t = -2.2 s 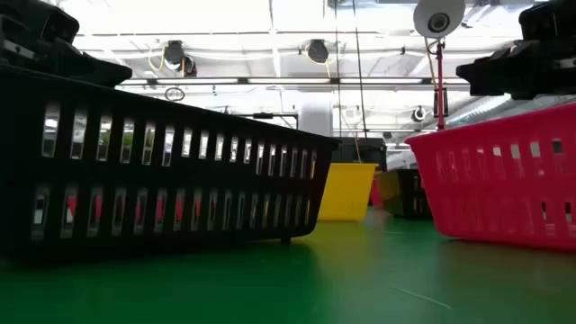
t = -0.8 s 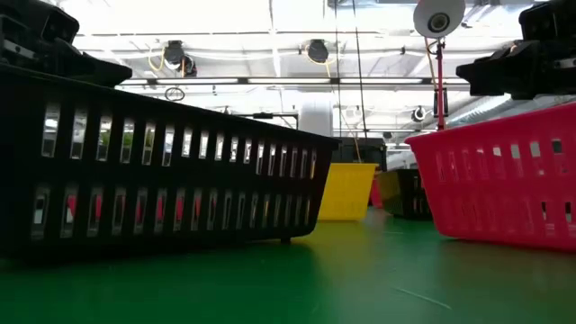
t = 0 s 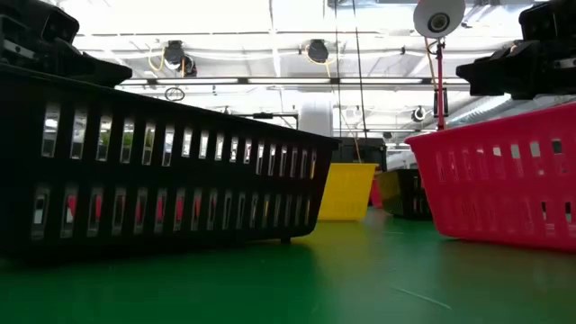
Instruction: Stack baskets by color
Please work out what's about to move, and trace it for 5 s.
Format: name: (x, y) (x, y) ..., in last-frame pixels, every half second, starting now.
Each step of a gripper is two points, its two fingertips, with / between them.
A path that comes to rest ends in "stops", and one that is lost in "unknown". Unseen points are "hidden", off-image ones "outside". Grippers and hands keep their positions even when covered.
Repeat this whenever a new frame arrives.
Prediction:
robot's left gripper: (129, 76)/(127, 75) (129, 76)/(127, 75) (131, 62)/(129, 61) (129, 37)/(127, 35) outside outside outside outside outside outside outside
robot's right gripper: (458, 97)/(458, 97) (458, 97)/(458, 97) (458, 96)/(458, 96) (458, 97)/(458, 97) (458, 97)/(458, 97) (458, 97)/(458, 97) (458, 96)/(458, 96) (457, 62)/(457, 62) outside outside outside

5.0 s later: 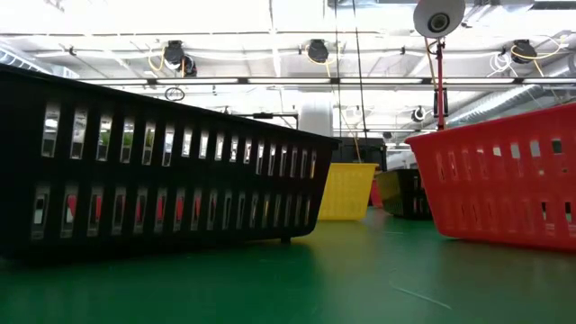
robot's left gripper: outside outside outside outside outside outside (12, 12)/outside outside outside outside outside
robot's right gripper: outside outside outside outside (398, 30)/(398, 30) (406, 41)/(406, 41) (403, 35)/(403, 35) (403, 35)/(403, 35) (416, 26)/(416, 26) (421, 22)/(421, 22) (421, 22)/(421, 22)

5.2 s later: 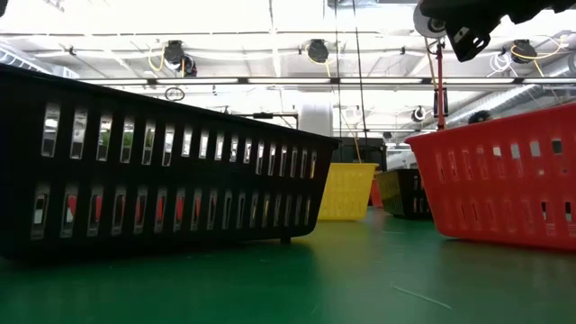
yellow slotted plastic basket: hidden hidden hidden hidden (54, 11) (138, 8) (222, 6) (268, 14) (289, 30) (302, 58) (310, 83)
robot's left gripper: outside outside outside outside outside outside outside outside (279, 14)/(279, 14) (294, 41)/(293, 41) (298, 74)/(298, 74)
robot's right gripper: (421, 22)/(421, 22) (425, 21)/(425, 21) (428, 19)/(428, 19) (428, 22)/(428, 22) (428, 22)/(428, 22) (428, 22)/(428, 22) (431, 36)/(431, 36) (434, 40)/(434, 40) (444, 50)/(444, 50) (460, 51)/(460, 51) (466, 67)/(466, 67)

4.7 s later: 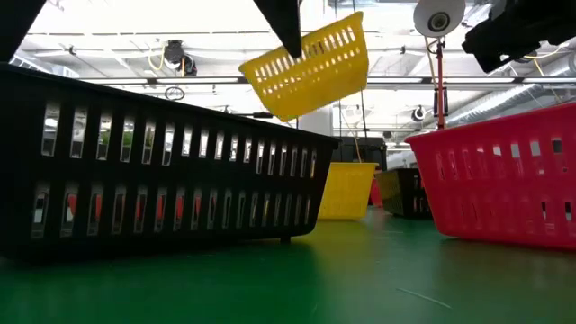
yellow slotted plastic basket: (307, 70) (311, 92) (309, 122) (309, 140) (310, 160) (311, 180) stops
robot's left gripper: (296, 59)/(296, 59) (302, 86)/(302, 86) (303, 111)/(303, 111) (296, 120)/(296, 120) (296, 135)/(296, 135) (298, 134)/(300, 135) (302, 106)/(306, 106) (294, 1)/outside (284, 23)/(286, 21) (250, 25)/(251, 19) (257, 22)/(257, 15)
robot's right gripper: (464, 61)/(464, 61) (468, 69)/(468, 69) (470, 74)/(470, 74) (470, 74)/(470, 74) (470, 74)/(470, 74) (470, 74)/(470, 74) (470, 74)/(470, 74) (467, 70)/(467, 70) outside (420, 40)/(420, 40) (418, 99)/(418, 99)

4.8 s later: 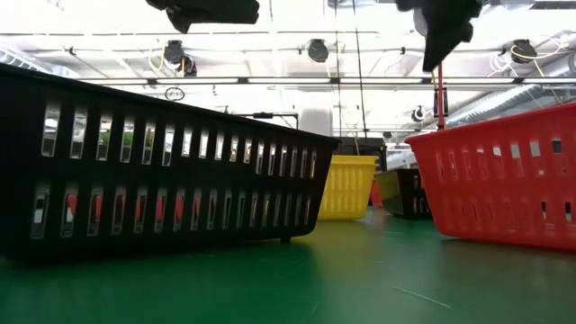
red slotted plastic basket: (409, 186) (409, 186) (409, 186) (409, 186) (409, 186) (406, 179) (389, 145) (372, 110) (348, 71) (305, 26) (295, 38)
robot's left gripper: (259, 19)/(259, 11) (256, 22)/(257, 15) (255, 25)/(256, 18) (254, 29)/(254, 23) (254, 30)/(254, 23) (256, 33)/(257, 27) (257, 36)/(258, 31) (260, 28)/(260, 24) outside outside (287, 16)/(274, 8)
robot's right gripper: (425, 83)/(425, 83) (413, 116)/(413, 116) (410, 136)/(407, 135) (419, 178)/(415, 176) (425, 190)/(420, 188) (421, 189)/(420, 188) (416, 163)/(416, 162) (396, 106)/(395, 106) (388, 60)/(388, 60) (360, 26)/(359, 25) (353, 48)/(353, 48)

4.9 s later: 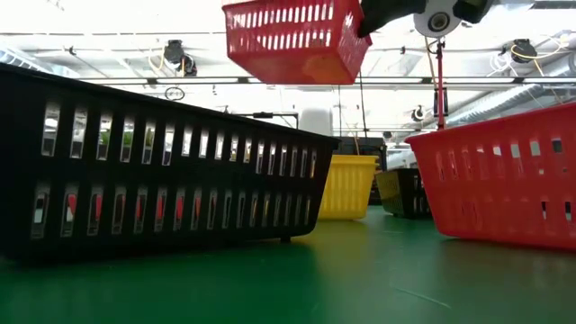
red slotted plastic basket: (296, 38) (292, 38) (289, 38) (270, 32) (231, 18) (191, 5) (177, 40) (164, 88) (155, 107) (149, 130) (142, 153)
robot's left gripper: (287, 8)/outside (288, 26)/(280, 22) (284, 25)/(283, 25) (270, 27)/(270, 27) outside outside (174, 32)/(173, 32) (162, 65)/(162, 65) (151, 91)/(149, 91) (145, 116)/(143, 116) (138, 134)/(137, 135)
robot's right gripper: (353, 47)/(352, 47) (354, 49)/(354, 48) (353, 43)/(349, 41) (357, 3)/outside outside outside outside outside stops

